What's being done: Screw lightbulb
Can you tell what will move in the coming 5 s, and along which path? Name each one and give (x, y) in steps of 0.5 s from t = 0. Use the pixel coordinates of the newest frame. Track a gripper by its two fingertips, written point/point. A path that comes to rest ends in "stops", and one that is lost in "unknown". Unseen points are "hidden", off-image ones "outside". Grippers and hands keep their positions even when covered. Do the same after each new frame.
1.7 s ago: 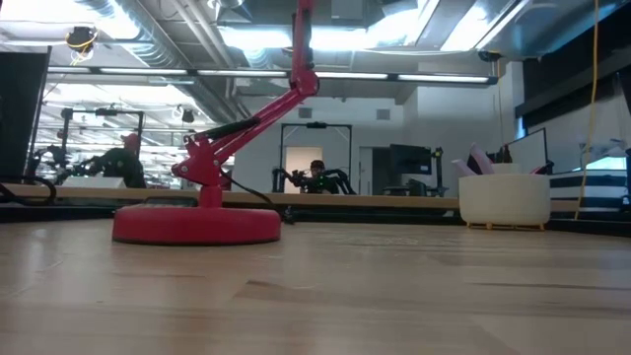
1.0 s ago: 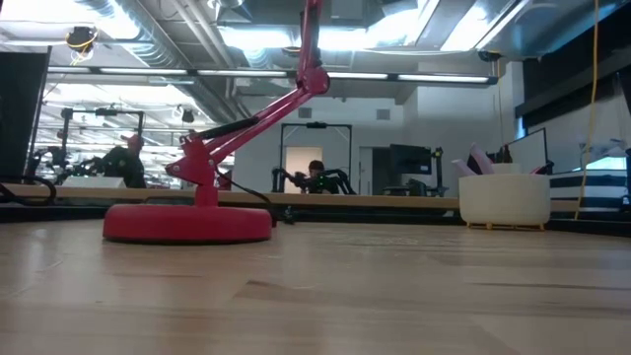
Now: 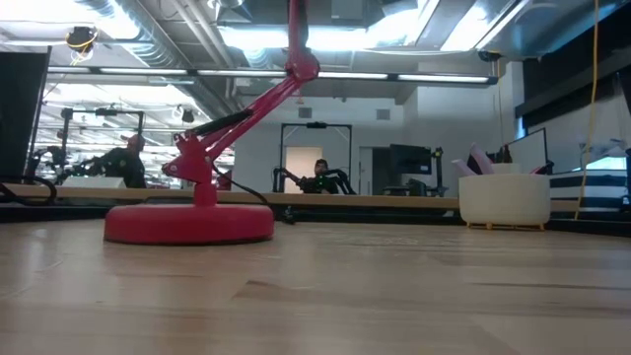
red desk lamp: (219, 135) (217, 136) (216, 136) (216, 136) (216, 136) (216, 136) (221, 136) (235, 137) stops
left gripper: outside outside outside outside outside (102, 70)/(113, 64) (119, 162)/(134, 152) (151, 195)/(164, 188) outside outside outside
right gripper: outside outside outside outside outside outside (401, 78)/(400, 58) (414, 123)/(403, 107) (412, 126)/(401, 115) (399, 101)/(396, 95) (425, 4)/(420, 1)

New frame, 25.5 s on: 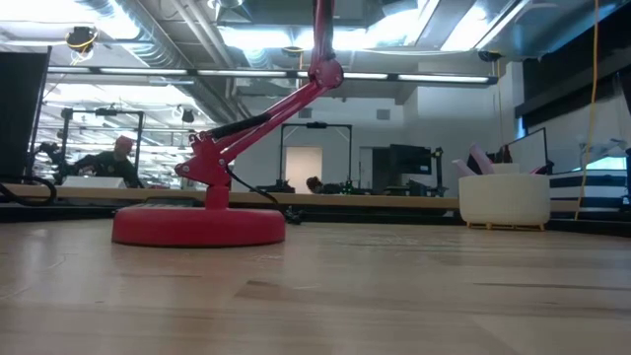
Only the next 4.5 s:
red desk lamp: (234, 137) (234, 137) (234, 137) (234, 137) (225, 135) (231, 144) (249, 159) (257, 169) stops
white lightbulb: hidden hidden (490, 173) (489, 179) (486, 178) (483, 175) (480, 172) (478, 169) (478, 172) (483, 189)
left gripper: outside outside outside outside outside outside outside (238, 126)/(250, 123) (239, 142)/(253, 138) (241, 140)/(254, 136)
right gripper: outside outside (488, 187)/(478, 175) (487, 194)/(477, 180) (483, 191)/(474, 178) (479, 188)/(471, 176) (476, 185)/(468, 173) (474, 183)/(466, 170) (474, 186)/(466, 173) (483, 202)/(473, 188)

